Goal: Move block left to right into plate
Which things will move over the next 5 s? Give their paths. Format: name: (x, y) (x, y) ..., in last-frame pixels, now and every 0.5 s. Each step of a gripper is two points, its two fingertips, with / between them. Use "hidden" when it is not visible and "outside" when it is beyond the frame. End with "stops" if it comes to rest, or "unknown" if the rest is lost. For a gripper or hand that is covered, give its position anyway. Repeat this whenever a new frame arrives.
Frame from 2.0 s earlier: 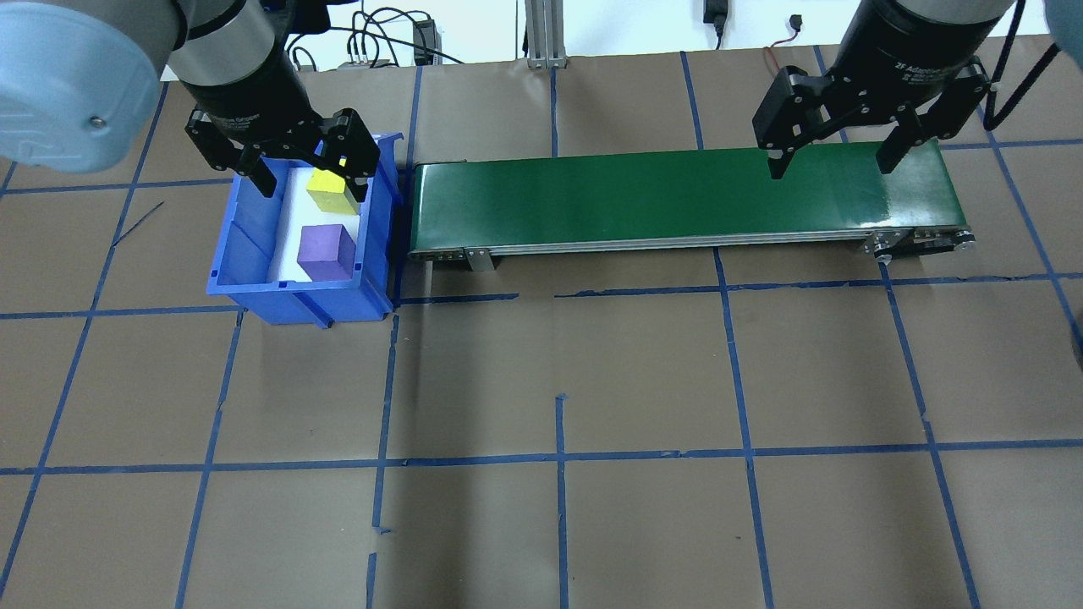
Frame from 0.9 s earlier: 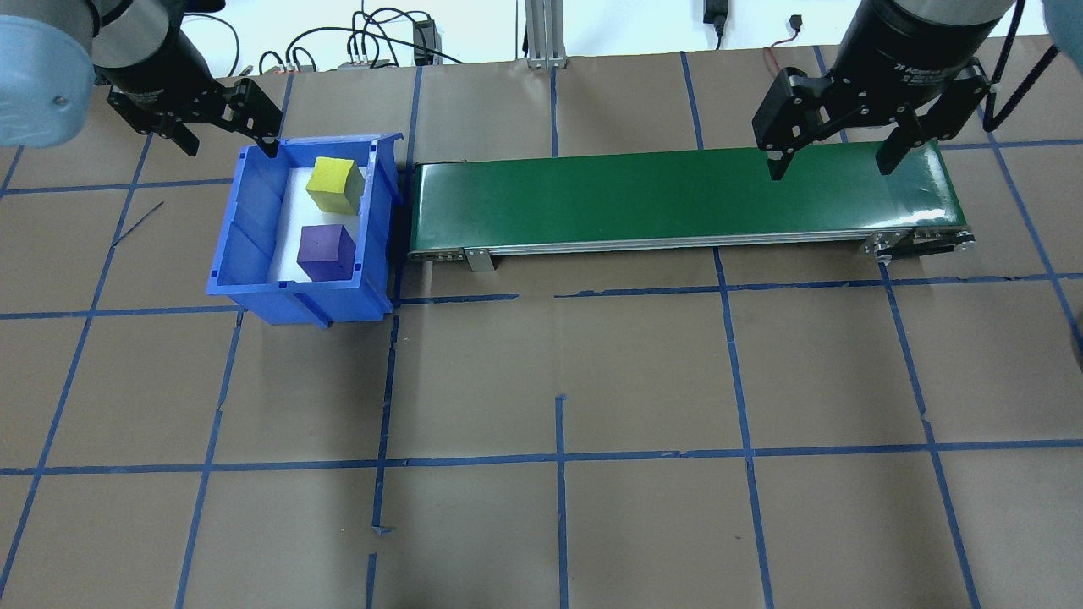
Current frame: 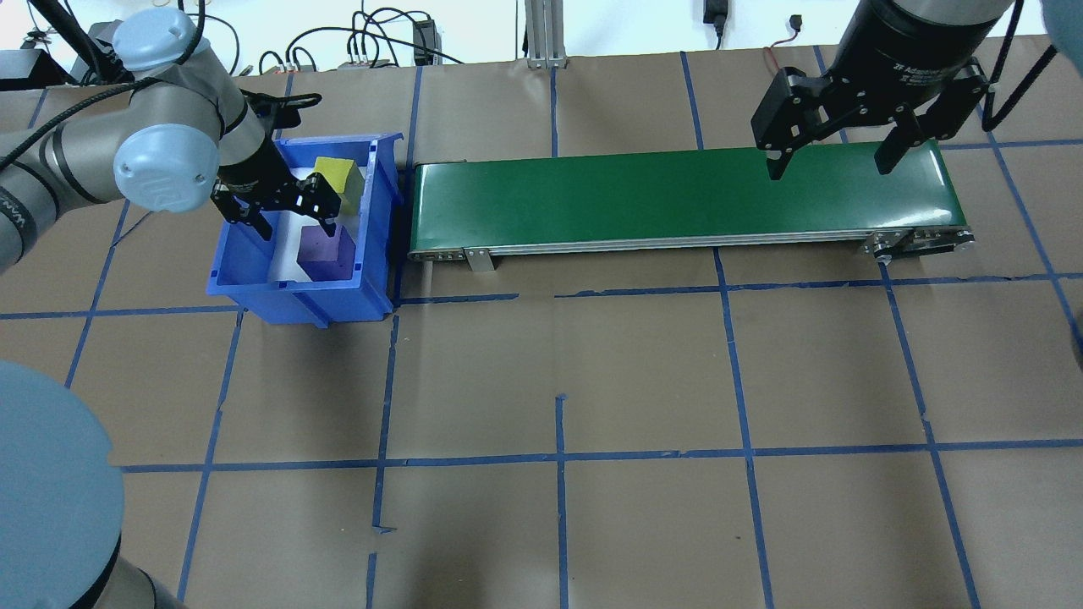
purple block: (327, 252) (327, 252) (327, 252) (327, 252) (327, 252) (323, 251) (305, 206) (363, 137) (461, 164) (473, 203) (492, 204)
robot's left gripper: (271, 234)/(331, 231) (283, 257)/(340, 251) (277, 245)/(336, 240) (276, 243)/(335, 237) (297, 255)/(336, 250) (315, 257)/(326, 255) (296, 210)/(308, 208) (352, 131)/(366, 129) (452, 165)/(475, 162) (443, 202)/(505, 194) (416, 145)/(482, 136)

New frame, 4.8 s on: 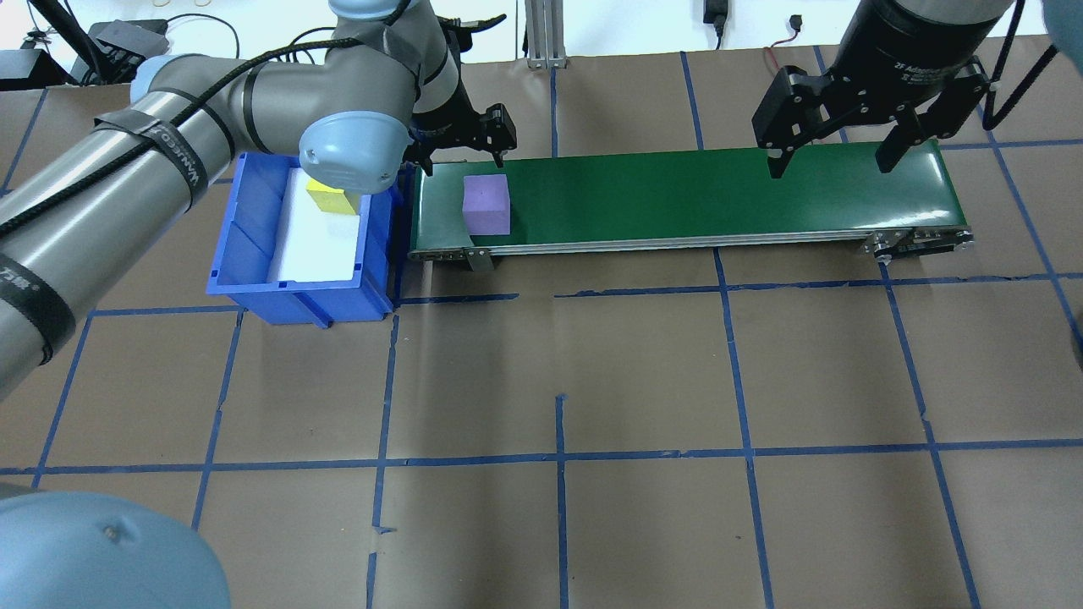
purple block: (486, 205) (506, 203) (528, 201) (551, 200) (574, 200) (598, 199) (622, 197) (646, 196) (669, 195) (692, 194) (717, 193)
yellow block: (335, 186) (335, 186) (335, 186) (335, 186) (335, 186) (332, 178) (329, 133) (395, 125) (447, 168) (468, 194) (490, 196)
robot's left gripper: (433, 169)/(498, 161) (328, 104)/(395, 97) (284, 120)/(346, 119) (286, 156)/(343, 157) (299, 178)/(352, 177) (327, 189)/(346, 189) (303, 123)/(325, 122) (392, 109)/(416, 105) (423, 176)/(479, 163) (414, 167)/(476, 154) (335, 150)/(412, 137)
robot's right gripper: (775, 170)/(876, 166) (779, 169)/(879, 165) (843, 147)/(942, 148) (932, 132)/(1015, 136) (929, 152)/(992, 159) (909, 162)/(961, 167) (890, 171)/(938, 178) (888, 172)/(937, 180) (888, 171)/(937, 180) (888, 172)/(936, 181) (880, 166)/(926, 178)

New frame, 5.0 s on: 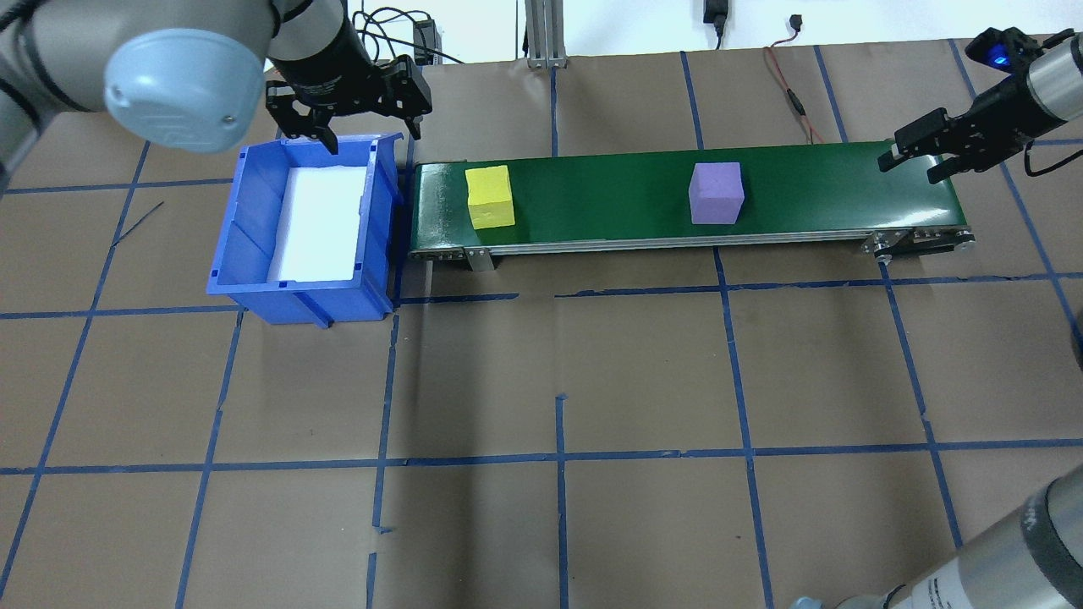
purple block: (716, 193) (740, 191) (765, 190) (789, 189) (814, 188) (838, 186) (866, 186) (894, 186) (941, 188) hidden hidden
yellow block: (489, 196) (513, 196) (538, 195) (562, 193) (585, 192) (610, 191) (634, 190) (658, 189) (681, 187) (705, 186) (729, 185)
robot's left gripper: (339, 149)/(415, 135) (295, 178)/(381, 164) (294, 183)/(380, 168) (295, 183)/(380, 169) (297, 186)/(381, 172) (296, 185)/(381, 172) (289, 184)/(375, 173) (289, 190)/(374, 179) (284, 217)/(370, 205) (262, 234)/(347, 218) (264, 232)/(350, 212)
robot's right gripper: (881, 167)/(927, 179) (876, 164)/(921, 178) (874, 164)/(919, 178) (874, 164)/(918, 178) (876, 157)/(922, 170) (870, 160)/(916, 177) (855, 164)/(903, 182) (870, 187)/(904, 195) (906, 197)/(927, 199) (1031, 213)/(1055, 213) outside

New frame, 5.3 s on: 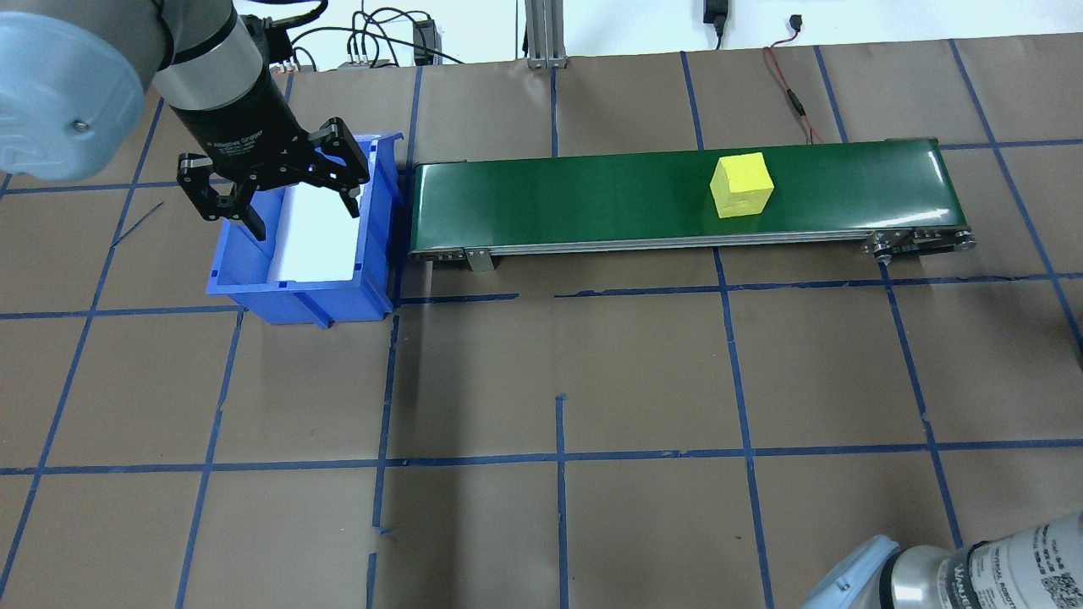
yellow block: (741, 184) (763, 183) (787, 181) (811, 181) (835, 180) (859, 180) (883, 181) (930, 185) (1044, 218) hidden hidden
robot's right gripper: outside outside (1074, 229)/outside (934, 171)/(988, 180) (870, 148)/(918, 159) (842, 157)/(891, 163) (855, 185)/(874, 186) (898, 182)/(917, 182) (1031, 229)/(1052, 232) outside outside

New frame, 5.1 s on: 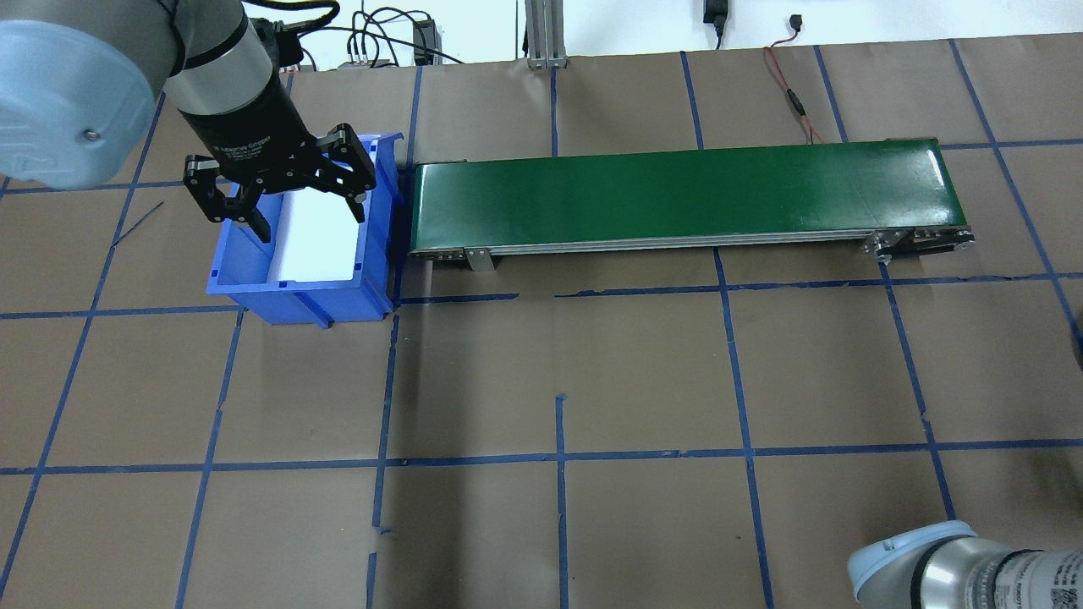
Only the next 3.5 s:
robot's right gripper: outside outside outside outside (1051, 169)/outside (852, 130)/(953, 122) (737, 164)/(832, 166) (742, 170)/(837, 172)

